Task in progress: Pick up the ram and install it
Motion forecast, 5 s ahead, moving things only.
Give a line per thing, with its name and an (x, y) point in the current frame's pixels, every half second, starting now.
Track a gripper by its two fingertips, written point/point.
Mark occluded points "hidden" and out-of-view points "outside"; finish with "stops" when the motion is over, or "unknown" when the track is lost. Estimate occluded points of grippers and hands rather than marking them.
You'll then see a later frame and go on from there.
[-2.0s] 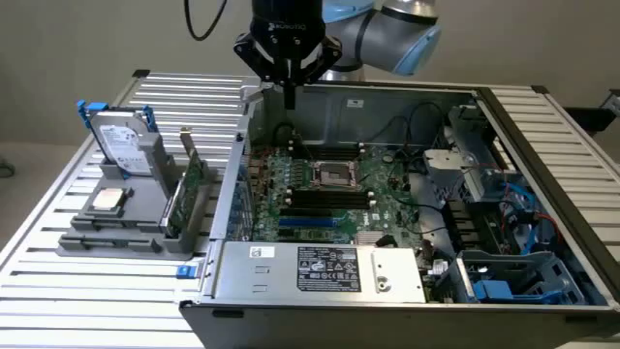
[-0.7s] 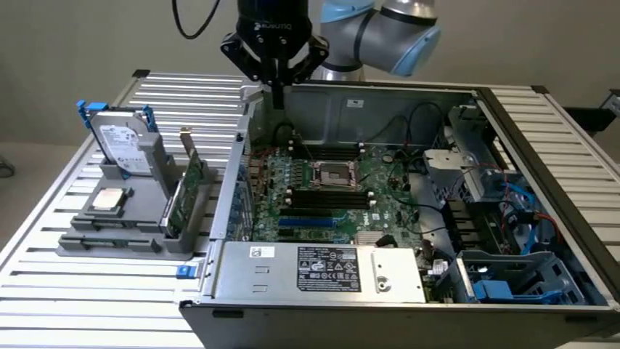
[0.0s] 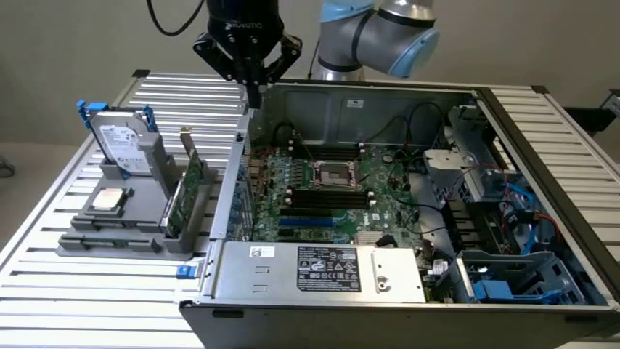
gripper: (259, 104)/(258, 104) (242, 104)/(242, 104) (226, 103)/(225, 103) (209, 103)/(208, 103) (192, 103)/(192, 103) (176, 103)/(175, 103) (159, 104)/(159, 104) (142, 105)/(142, 105) (127, 106)/(126, 106) (117, 109)/(117, 109) (108, 113)/(107, 113)

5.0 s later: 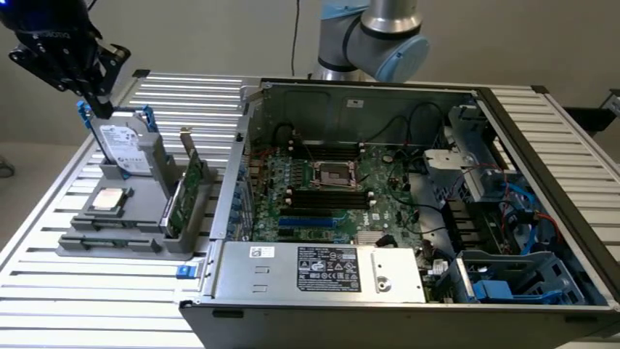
gripper: (108, 113)/(107, 113) (99, 117)/(99, 117) (96, 118)/(96, 118) (96, 118)/(95, 118) (96, 118)/(95, 118) (94, 118)/(94, 118) stops

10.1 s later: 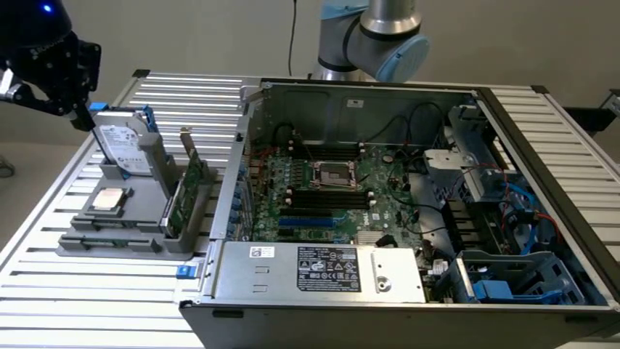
gripper: (86, 126)/(85, 127) (85, 127)/(85, 127) (86, 129)/(85, 129) (86, 130)/(85, 130) (85, 130)/(85, 131) (86, 129)/(84, 132) (89, 128)/(81, 141) (86, 141)/(78, 156) (83, 155)/(75, 170) (83, 165)/(75, 180) (83, 174)/(75, 190)

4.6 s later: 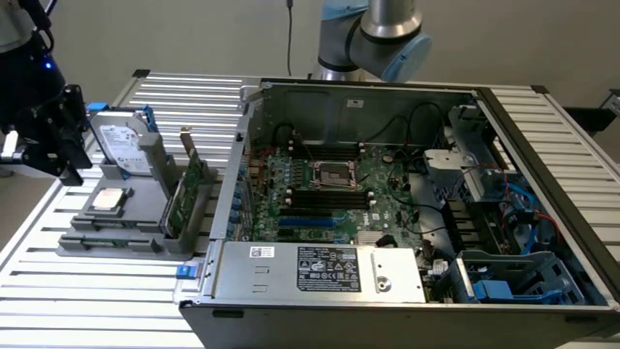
gripper: (83, 167)/(75, 182) (83, 176)/(75, 192) (84, 184)/(76, 201) (87, 189)/(79, 205) (90, 193)/(82, 210) (92, 198)/(85, 214) (95, 202)/(87, 218) (97, 206)/(90, 221) (99, 209)/(92, 225) (100, 213)/(94, 229) (102, 217)/(96, 232)

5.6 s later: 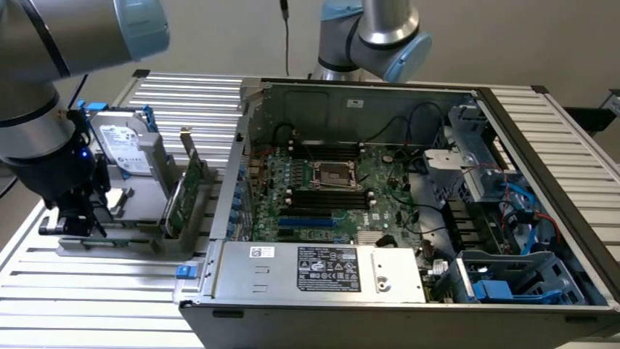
gripper: (105, 221)/(98, 236) (107, 224)/(101, 239) (109, 227)/(103, 242) (111, 230)/(105, 245) (113, 233)/(107, 248) (113, 234)/(106, 249) (111, 234)/(105, 249) (111, 235)/(106, 248) (109, 240)/(108, 243) stops

